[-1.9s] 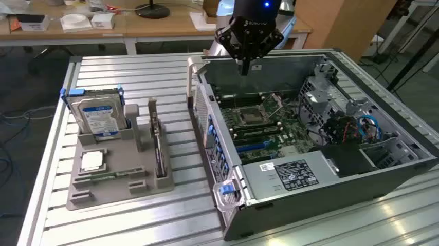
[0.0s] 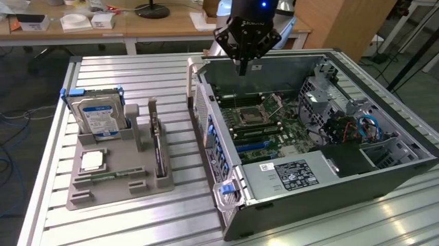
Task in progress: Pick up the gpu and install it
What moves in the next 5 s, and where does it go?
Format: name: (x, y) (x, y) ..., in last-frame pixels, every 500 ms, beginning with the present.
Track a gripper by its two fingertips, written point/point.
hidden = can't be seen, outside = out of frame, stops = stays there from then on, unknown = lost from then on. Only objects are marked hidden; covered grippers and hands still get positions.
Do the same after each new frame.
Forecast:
gripper: (240, 73)/(240, 73) (238, 74)/(238, 74) (235, 74)/(235, 74) (233, 74)/(232, 74) (231, 74)/(230, 75) (229, 75)/(229, 75) (227, 75)/(227, 75) (226, 75)/(225, 75) (224, 75)/(224, 75) stops

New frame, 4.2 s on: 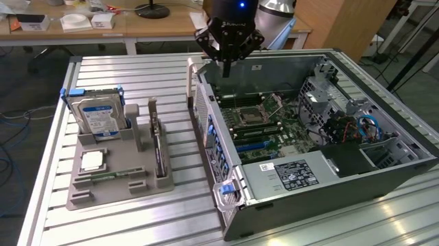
gripper: (224, 75)/(224, 75) (222, 75)/(222, 76) (221, 76)/(220, 76) (219, 76)/(218, 76) (216, 76)/(216, 76) (214, 76)/(214, 76) (212, 77)/(212, 77) (209, 77)/(209, 77) (207, 77)/(207, 77) (205, 77)/(204, 78) (202, 78)/(202, 78)

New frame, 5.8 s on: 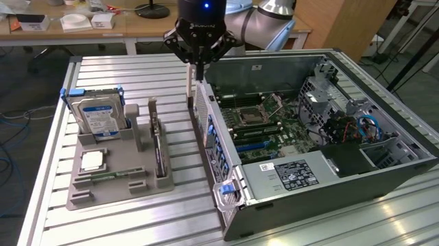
gripper: (198, 78)/(198, 78) (196, 78)/(196, 78) (194, 79)/(194, 79) (192, 79)/(191, 79) (189, 79)/(189, 79) (185, 80)/(185, 80) (181, 80)/(181, 80) (177, 80)/(176, 81) (171, 81)/(171, 81) (165, 82)/(165, 82) (159, 82)/(159, 82)

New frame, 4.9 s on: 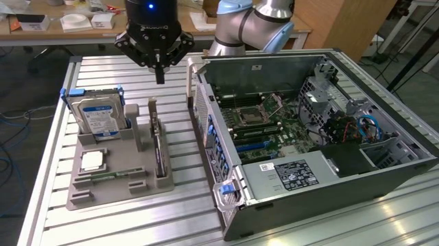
gripper: (160, 82)/(160, 82) (154, 83)/(154, 83) (150, 83)/(150, 83) (149, 83)/(149, 83) (149, 83)/(148, 83) (149, 83)/(148, 83) (149, 83)/(148, 83) (153, 83)/(145, 83) (157, 82)/(140, 83) stops

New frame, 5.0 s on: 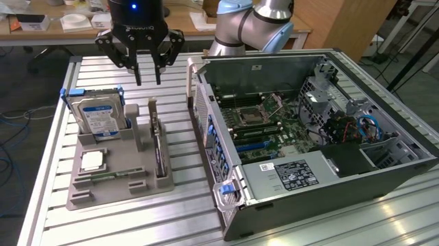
gripper: (157, 83)/(140, 83) (157, 84)/(140, 85) (158, 88)/(140, 88) (158, 91)/(141, 92) (159, 96)/(142, 97) (159, 101)/(142, 102) (160, 105)/(143, 106) (161, 110)/(144, 111) (161, 114)/(144, 115) (161, 117)/(145, 118) (162, 119)/(145, 120)

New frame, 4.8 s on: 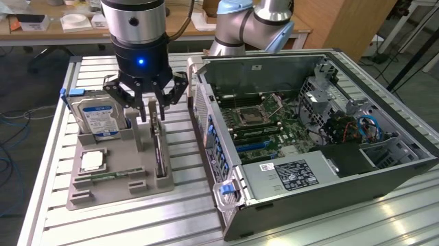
gripper: (162, 118)/(145, 120) (162, 119)/(145, 120) (162, 119)/(145, 120) (162, 119)/(145, 121) (162, 122)/(146, 123) (163, 127)/(147, 128) (164, 133)/(148, 134) (164, 136)/(148, 137) (165, 138)/(149, 140) stops

